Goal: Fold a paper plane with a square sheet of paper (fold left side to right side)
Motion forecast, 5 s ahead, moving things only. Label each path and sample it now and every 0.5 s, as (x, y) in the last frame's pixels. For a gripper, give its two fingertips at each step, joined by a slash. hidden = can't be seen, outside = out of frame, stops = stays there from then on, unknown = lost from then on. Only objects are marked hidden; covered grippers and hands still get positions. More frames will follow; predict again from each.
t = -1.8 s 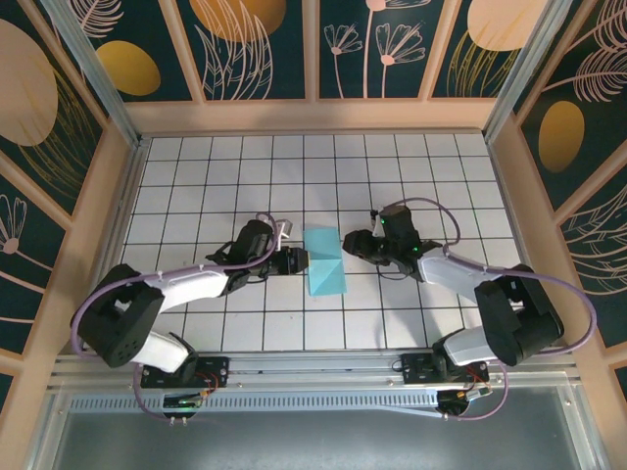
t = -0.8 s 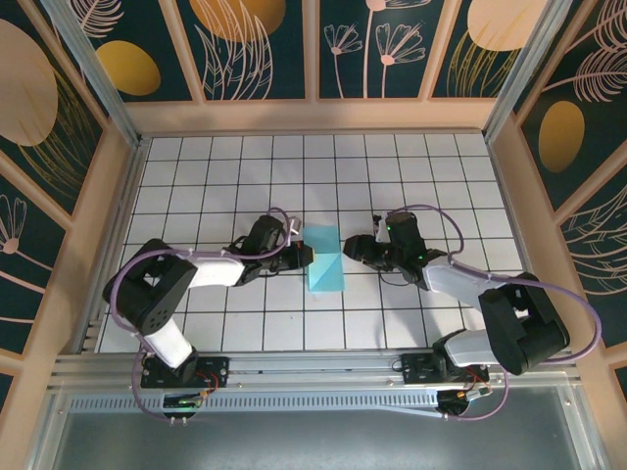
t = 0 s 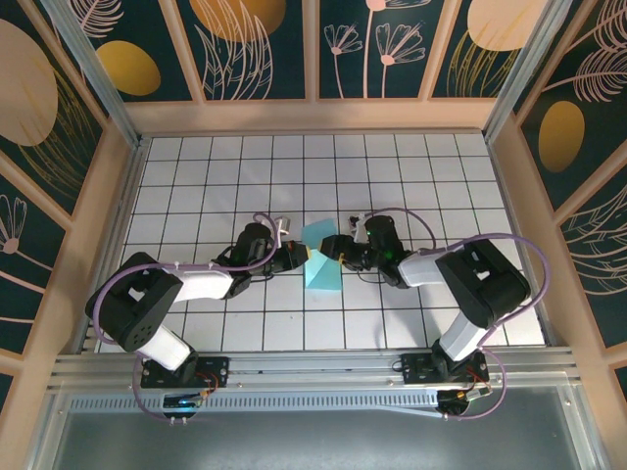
light blue paper: (321, 255) (321, 255) (321, 254) (344, 204) (344, 181) (333, 178) (334, 181) (327, 192) (314, 208) (311, 228) (315, 244)
robot's left gripper: (309, 252)/(309, 252) (308, 255)/(308, 255) (300, 252)/(308, 250) (272, 224)/(293, 219) (300, 200)/(311, 200) (324, 202)/(329, 202) (325, 200)/(326, 200) (318, 204)/(318, 204) (308, 216)/(308, 216) (293, 247)/(293, 247) (309, 261)/(309, 261)
robot's right gripper: (319, 248)/(330, 254) (315, 248)/(322, 252) (322, 252)/(322, 252) (346, 210)/(347, 210) (355, 185)/(355, 185) (341, 187)/(341, 187) (341, 187)/(342, 187) (354, 193)/(361, 194) (380, 213)/(408, 223) (392, 226)/(424, 238) (408, 227)/(438, 243)

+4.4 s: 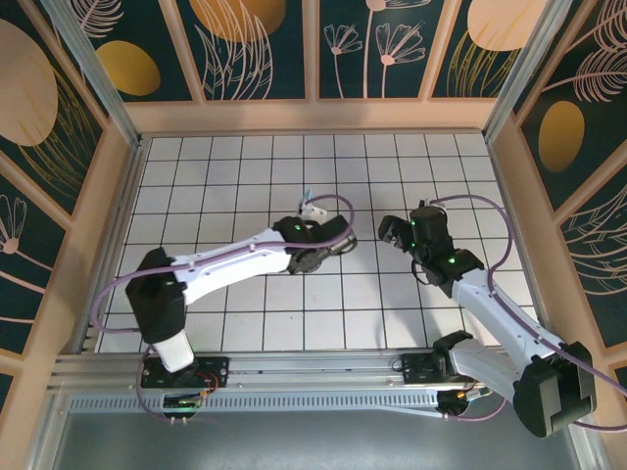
light blue paper: (310, 225) (314, 241) (319, 257) (329, 257) stops
robot's left gripper: (295, 240)/(295, 240) (302, 258)/(302, 258) (326, 265)/(331, 267) (336, 253)/(351, 255) (325, 234)/(339, 232) (288, 240)/(302, 229) (284, 244)/(297, 232) (283, 244)/(297, 232) (284, 244)/(297, 232) (289, 247)/(300, 237) (303, 251)/(313, 244)
robot's right gripper: (389, 224)/(420, 236) (405, 228)/(436, 243) (408, 228)/(438, 244) (401, 232)/(430, 247) (389, 232)/(409, 243) (369, 240)/(382, 247) (351, 251)/(359, 255) (351, 254)/(351, 254) (348, 257)/(348, 257) stops

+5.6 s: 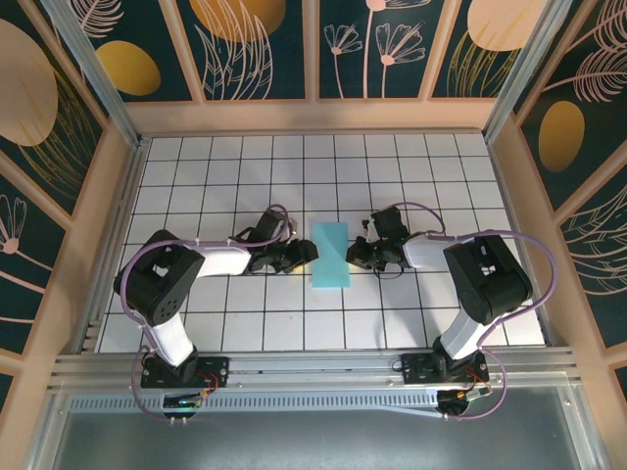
light blue paper: (331, 256) (331, 256) (331, 256) (331, 255) (331, 253) (331, 253) (331, 253) (330, 253) (330, 255) (326, 262) (323, 270)
robot's left gripper: (306, 262)/(317, 257) (310, 264)/(319, 260) (314, 262)/(323, 258) (317, 257)/(318, 257) (317, 254)/(317, 254) (318, 252)/(318, 252) (318, 254)/(318, 254) (318, 256)/(318, 256) (315, 257)/(318, 255) (294, 243)/(300, 240) (307, 242)/(308, 241)
robot's right gripper: (347, 260)/(347, 260) (347, 260)/(347, 260) (347, 260)/(347, 260) (348, 257)/(348, 257) (347, 239)/(355, 239) (321, 288)/(333, 281) (319, 292)/(336, 279) (316, 278)/(328, 270) (322, 275)/(322, 275) (324, 280)/(324, 280) (312, 290)/(312, 290)

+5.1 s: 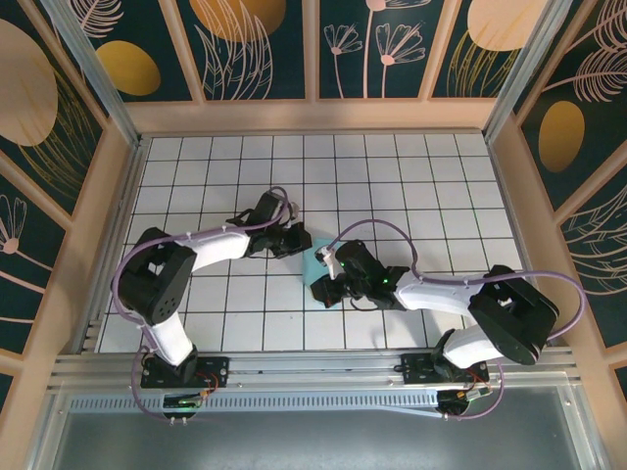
robot's left gripper: (310, 245)/(311, 245) (318, 256)/(318, 256) (316, 259)/(316, 259) (316, 259)/(316, 259) (316, 259)/(316, 259) (316, 259)/(316, 259) (316, 259)/(316, 259) (316, 259)/(316, 259) (316, 259)/(316, 259) (313, 256)/(314, 255) (311, 255)/(311, 255)
robot's right gripper: (311, 290)/(312, 290) (315, 290)/(315, 290) (324, 287)/(324, 287) (330, 283)/(330, 283) stops

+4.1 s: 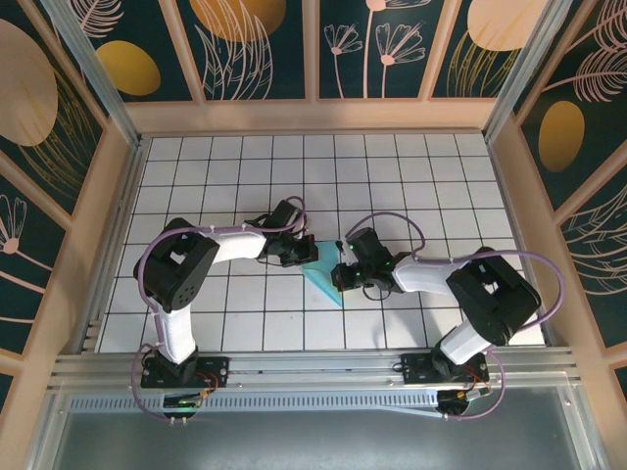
robot's left gripper: (316, 259)/(316, 259) (311, 250)/(313, 250) (312, 265)/(312, 265) (320, 275)/(320, 275) (321, 276)/(321, 276) (319, 279)/(319, 279) stops
robot's right gripper: (334, 279)/(334, 279) (333, 279)/(333, 279) (333, 279)/(333, 279) (332, 279)/(332, 279) (332, 278)/(332, 278) (331, 278)/(332, 278) (331, 278)/(331, 278) (331, 275)/(333, 274) (334, 274)/(334, 274) (330, 298)/(330, 298) (331, 300)/(331, 300)

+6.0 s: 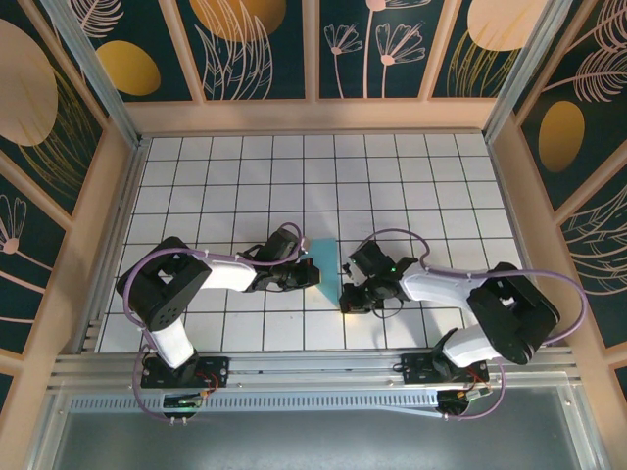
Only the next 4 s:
robot's left gripper: (319, 280)/(319, 280) (319, 280)/(319, 280) (319, 279)/(319, 279) (320, 271)/(320, 271) (324, 281)/(324, 281) (322, 284)/(322, 284) (317, 278)/(317, 278) (295, 261)/(295, 261) (301, 268)/(301, 268)
robot's right gripper: (342, 311)/(343, 311) (332, 299)/(332, 299) stops

